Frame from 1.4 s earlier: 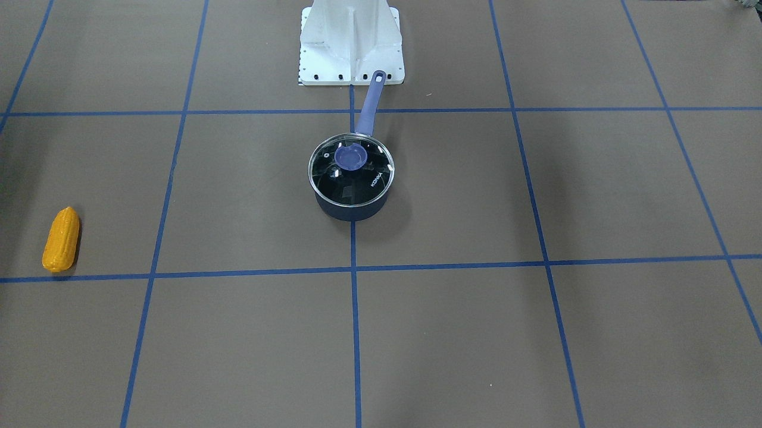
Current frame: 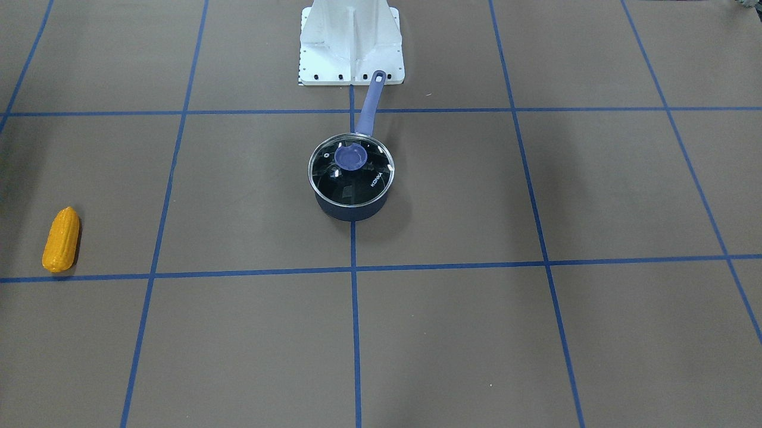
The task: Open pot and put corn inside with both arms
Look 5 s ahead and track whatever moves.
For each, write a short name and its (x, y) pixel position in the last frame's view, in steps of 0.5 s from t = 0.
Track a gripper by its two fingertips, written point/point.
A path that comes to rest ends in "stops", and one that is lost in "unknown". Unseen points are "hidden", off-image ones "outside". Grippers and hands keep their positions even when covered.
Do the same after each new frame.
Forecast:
robot's left gripper: outside outside (670, 176)/(626, 173) (544, 118)/(496, 118) (460, 103)/(414, 105) (412, 107)/(366, 111) (391, 122)/(345, 126) (374, 141)/(328, 146) (376, 154)/(330, 159) (377, 166)/(333, 173) (376, 165)/(332, 171)
robot's right gripper: outside outside outside (47, 260)/outside (73, 246)/(27, 253) (84, 238)/(38, 244) (91, 237)/(46, 244) (87, 239)/(58, 243) (86, 240)/(65, 243) (84, 241)/(62, 244) (74, 243)/(53, 246)

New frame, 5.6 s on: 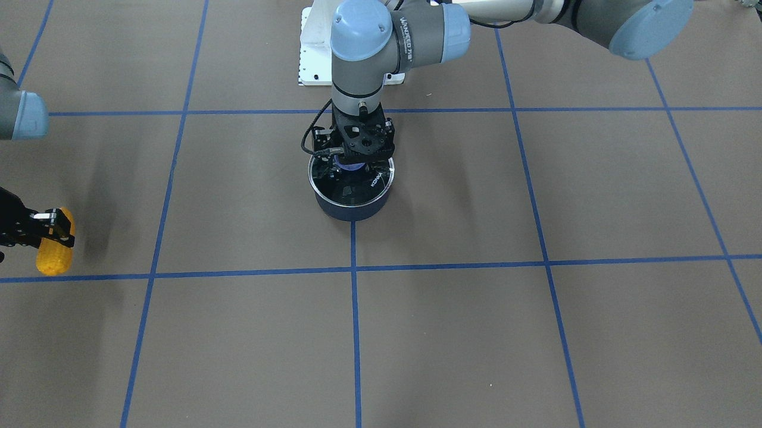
yellow corn cob: (56, 243) (56, 243) (87, 237) (120, 231) (173, 215) (233, 191) (271, 171) (308, 151) (332, 144) (336, 158) (344, 172)
glass lid with blue knob: (351, 169) (352, 168) (398, 166) (448, 165) (509, 181) (566, 202) (596, 197) (625, 193) (643, 190) stops
robot's left gripper: (372, 161)/(332, 166) (368, 160)/(336, 164) (369, 146)/(338, 149) (444, 142)/(411, 141) (531, 170)/(497, 167) (599, 210)/(567, 204) (641, 212)/(612, 204) (659, 192)/(632, 185) (664, 186)/(636, 179) stops
robot's right gripper: (75, 243)/(53, 247) (75, 244)/(54, 247) (80, 247)/(58, 251) (116, 246)/(95, 248) (194, 216)/(173, 216) (268, 188)/(247, 187) (313, 153)/(292, 152) (338, 138)/(317, 137) (346, 147)/(326, 146) (354, 163)/(334, 161) (361, 169)/(340, 168)

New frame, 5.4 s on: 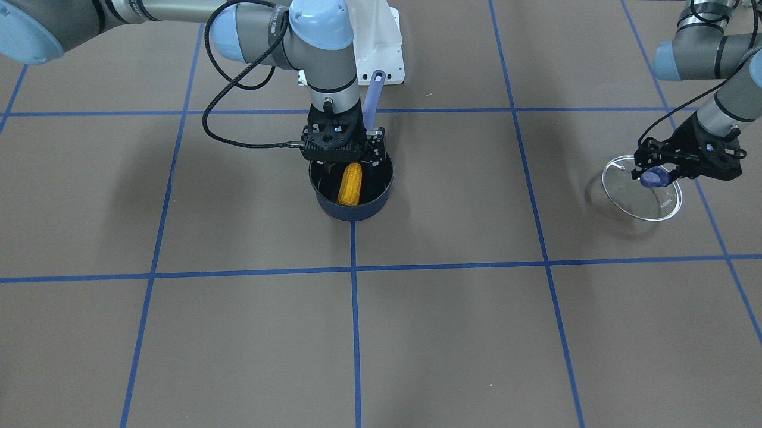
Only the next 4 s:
robot's left gripper: (662, 184)/(635, 177) (660, 186)/(633, 180) (658, 191)/(631, 185) (659, 192)/(629, 185) (661, 192)/(623, 181) (710, 194)/(670, 181) outside outside outside
robot's right gripper: (370, 174)/(332, 173) (369, 180)/(324, 179) (367, 181)/(322, 180) (366, 182)/(320, 181) (343, 193)/(295, 192) (211, 227)/(157, 233) (37, 253)/outside outside outside

